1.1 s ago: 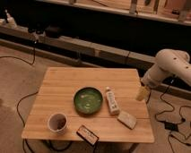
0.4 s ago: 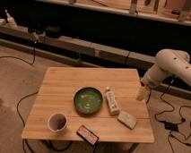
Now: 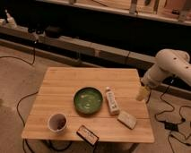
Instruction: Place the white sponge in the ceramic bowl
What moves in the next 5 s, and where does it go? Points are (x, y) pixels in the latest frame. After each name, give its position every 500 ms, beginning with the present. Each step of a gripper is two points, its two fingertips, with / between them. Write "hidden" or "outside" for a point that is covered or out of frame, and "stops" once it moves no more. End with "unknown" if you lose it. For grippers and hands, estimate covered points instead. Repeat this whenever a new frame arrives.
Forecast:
robot's right gripper: (139, 101)/(142, 84) (139, 101)/(142, 84) (139, 101)/(142, 84) (136, 103)/(140, 86) (137, 112)/(140, 94) (134, 120)/(136, 101) (135, 121)/(137, 102) (131, 127)/(132, 107) (130, 132)/(130, 112) (130, 136)/(130, 115) (131, 135)/(132, 115)

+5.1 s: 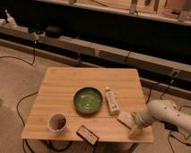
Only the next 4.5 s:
white sponge: (127, 120) (126, 120) (128, 121) (133, 114) (129, 108) (121, 102) (108, 96) (98, 96) (91, 96) (92, 101)
robot's right gripper: (131, 134)/(132, 116) (130, 128)/(130, 122) (133, 124)/(133, 123) (140, 117)/(140, 115) (136, 111)/(136, 109) (124, 105)/(124, 103) (113, 97)/(113, 95) (101, 101)/(100, 93) (99, 106)/(96, 88) (99, 106)/(96, 88)

